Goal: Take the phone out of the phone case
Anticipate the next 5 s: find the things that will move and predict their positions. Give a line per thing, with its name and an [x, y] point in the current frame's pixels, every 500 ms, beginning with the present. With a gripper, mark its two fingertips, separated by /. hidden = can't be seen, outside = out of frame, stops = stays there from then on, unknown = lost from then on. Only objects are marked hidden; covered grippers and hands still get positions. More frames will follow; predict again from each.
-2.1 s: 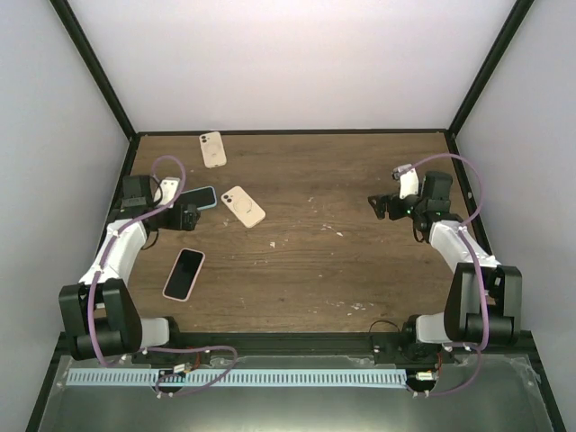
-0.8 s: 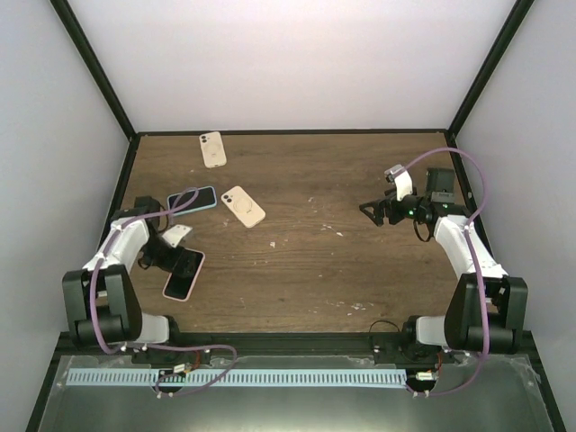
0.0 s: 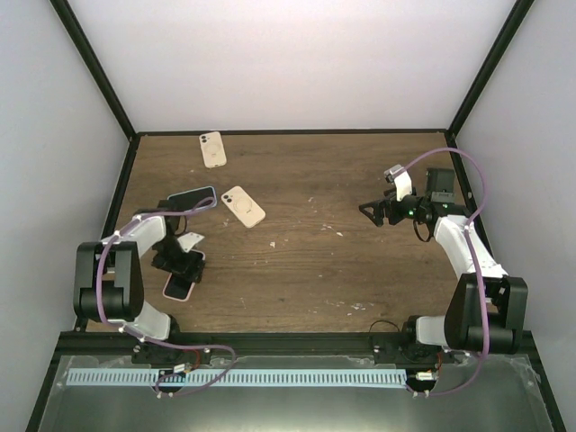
black-screen phone: [184, 274] [191, 272] [219, 234] [245, 200] [255, 197] [260, 196] [260, 195] [264, 197] [280, 198] [288, 205] [290, 205]
pink phone case: [184, 274] [191, 272] [219, 234] [245, 200] [255, 197] [260, 196] [260, 195] [264, 197] [280, 198] [288, 205] [290, 205]
robot's left gripper: [175, 270]/[200, 281] [183, 267]/[203, 279] [204, 220]/[225, 233] [241, 194]/[261, 212] [246, 189]/[266, 209] [247, 188]/[267, 207] [248, 188]/[268, 207] [244, 187]/[269, 208] [252, 207]/[269, 228] [269, 223]/[272, 232] [275, 225]/[276, 227]
robot's right gripper: [361, 207]/[385, 194] [363, 191]/[388, 178] [360, 174]/[382, 171] [326, 166]/[342, 162] [292, 180]/[304, 175] [272, 184]/[281, 181] [273, 185]/[274, 184] [280, 184]/[281, 183] [307, 183]/[307, 182] [308, 191]/[308, 189] [307, 187]/[306, 184]

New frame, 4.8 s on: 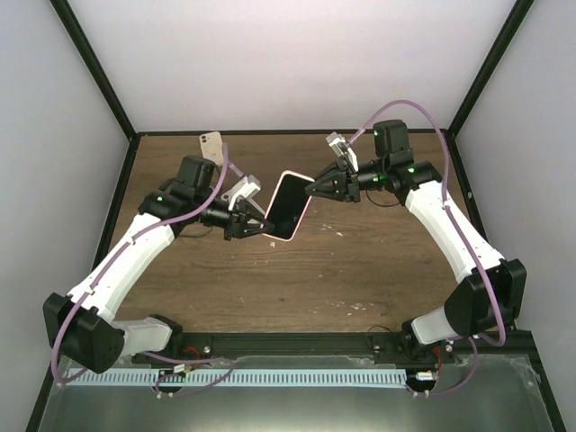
robot's left gripper: [273, 226]/[273, 228] [276, 225]/[276, 227] [276, 223]/[277, 229] [260, 222]/[264, 232] [266, 227]/[269, 237] [267, 225]/[271, 234] [268, 229]/[269, 240] [268, 224]/[271, 232] [264, 216]/[268, 221] [251, 212]/[259, 216] [257, 218]/[258, 228]

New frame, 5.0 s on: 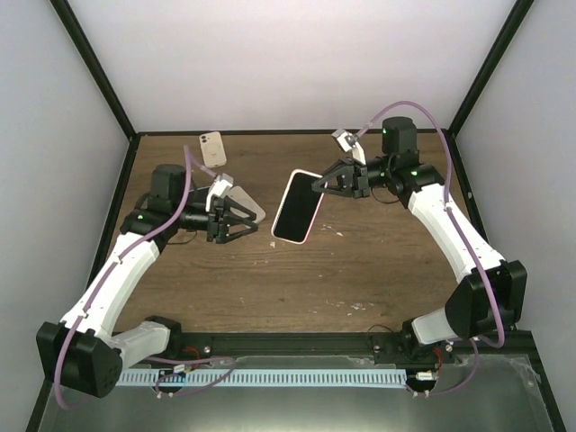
black-screen phone: [298, 206] [298, 205] [297, 206] [295, 206] [292, 213] [291, 211] [288, 210] [284, 212] [284, 215] [284, 216] [286, 211]
pink phone case: [298, 206] [298, 205] [297, 206] [295, 206] [292, 213] [291, 211] [288, 210] [284, 212] [284, 215] [284, 216] [286, 211]
robot's left gripper: [257, 218]/[258, 229] [269, 227]/[269, 236] [270, 227]/[272, 234] [269, 228]/[271, 232] [269, 225]/[271, 229] [269, 219]/[271, 226] [267, 218]/[267, 227] [273, 203]/[273, 210] [278, 206]/[278, 207] [280, 206]/[280, 208] [264, 195]/[265, 200]
robot's right gripper: [314, 186]/[313, 185] [314, 184]/[312, 183] [311, 185]/[310, 184] [308, 187]/[307, 186] [301, 198]/[300, 196] [299, 189]/[298, 188] [299, 179]/[298, 178] [292, 190]/[292, 189] [290, 194]/[290, 192] [289, 200]/[288, 198] [293, 190]/[293, 189]

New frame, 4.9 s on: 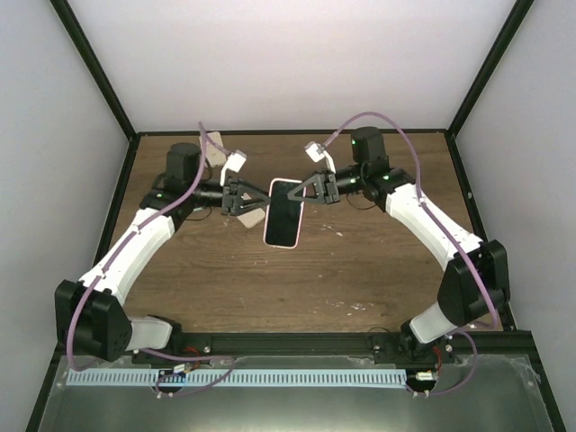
black-screen phone: [284, 213] [294, 193] [297, 190] [298, 191] [299, 193] [298, 193] [299, 194] [299, 194] [299, 195] stops
pink phone case: [284, 213] [294, 193] [297, 190] [298, 191] [299, 193] [298, 193] [299, 194] [299, 194] [299, 195] stops
robot's left gripper: [269, 196]/[270, 201] [265, 210]/[266, 216] [271, 213]/[271, 218] [274, 215]/[274, 221] [275, 216]/[274, 222] [275, 217]/[275, 223] [276, 217]/[276, 224] [276, 217]/[276, 225] [276, 218]/[277, 225] [276, 219]/[278, 223] [280, 217]/[280, 219]
robot's right gripper: [290, 194]/[290, 194] [304, 171]/[304, 171] [305, 173]/[304, 172] [305, 174]/[304, 173] [304, 175]/[304, 174] [304, 176]/[304, 175] [304, 176]/[303, 175] [304, 174]/[303, 174] [304, 176]/[303, 176] [303, 178]/[303, 178] [300, 184]/[300, 184]

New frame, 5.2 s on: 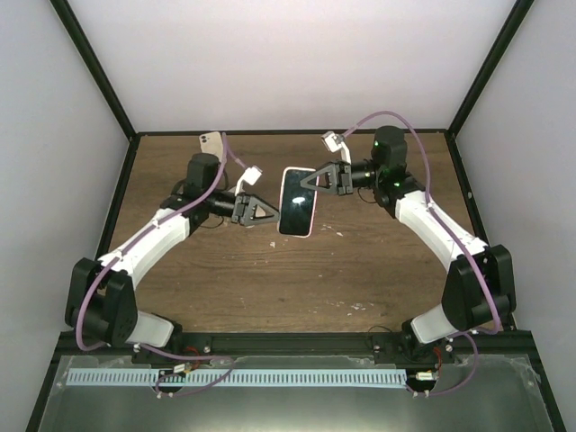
black-screen phone: [298, 202] [297, 195] [300, 187] [309, 171] [307, 166] [296, 182] [293, 196] [292, 204] [294, 196] [301, 172] [302, 171]
pink phone case: [298, 202] [297, 195] [300, 187] [309, 171] [307, 166] [296, 182] [293, 196] [292, 204] [294, 196] [301, 172] [302, 171]
robot's left gripper: [282, 214]/[281, 216] [287, 213]/[285, 216] [276, 194]/[278, 196] [266, 180]/[269, 178] [295, 176]/[296, 172] [299, 171]/[299, 171] [294, 189]/[294, 189] [296, 197]/[296, 198] [276, 189]/[278, 193] [266, 189]/[267, 192] [273, 189]/[273, 191]
robot's right gripper: [299, 185]/[298, 184] [293, 181]/[292, 181] [292, 164]/[292, 163] [320, 141]/[320, 142] [313, 142]/[313, 143] [301, 157]/[301, 158] [305, 173]/[305, 172] [298, 188]/[298, 187] [302, 174]/[303, 173] [312, 156]/[312, 155] [313, 154]/[312, 154]

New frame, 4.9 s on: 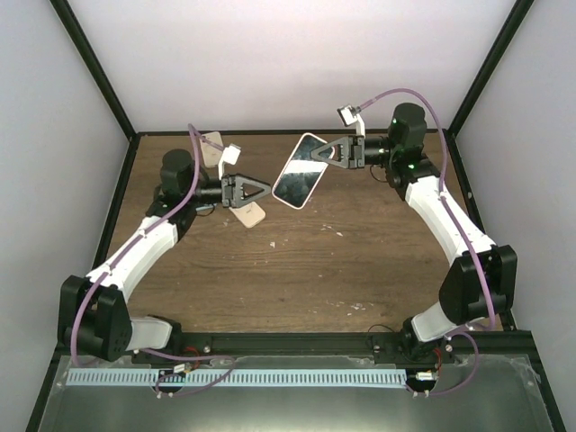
black-screen phone: [301, 171] [305, 172] [305, 169] [304, 166] [305, 167] [299, 169] [289, 183] [286, 197] [283, 199] [275, 185] [267, 171]
pink phone case: [301, 171] [305, 172] [305, 169] [304, 166] [305, 167] [299, 169] [289, 183] [286, 197] [283, 199] [275, 186] [267, 173]
robot's left gripper: [271, 188]/[271, 190] [276, 190]/[275, 193] [271, 187]/[270, 188] [273, 186]/[271, 186] [274, 188]/[273, 188] [276, 188]/[276, 188] [279, 198]/[278, 199] [282, 208]/[281, 210] [281, 206]/[281, 206] [278, 192]/[279, 191] [259, 170]/[260, 168]
robot's right gripper: [312, 154]/[312, 154] [314, 156]/[313, 156] [314, 153]/[314, 153] [314, 148]/[314, 148] [315, 151]/[314, 151] [309, 154]/[309, 155] [296, 168]/[295, 168] [289, 188]/[289, 187] [284, 185]/[284, 185] [285, 167]/[286, 165] [289, 150]/[307, 132]

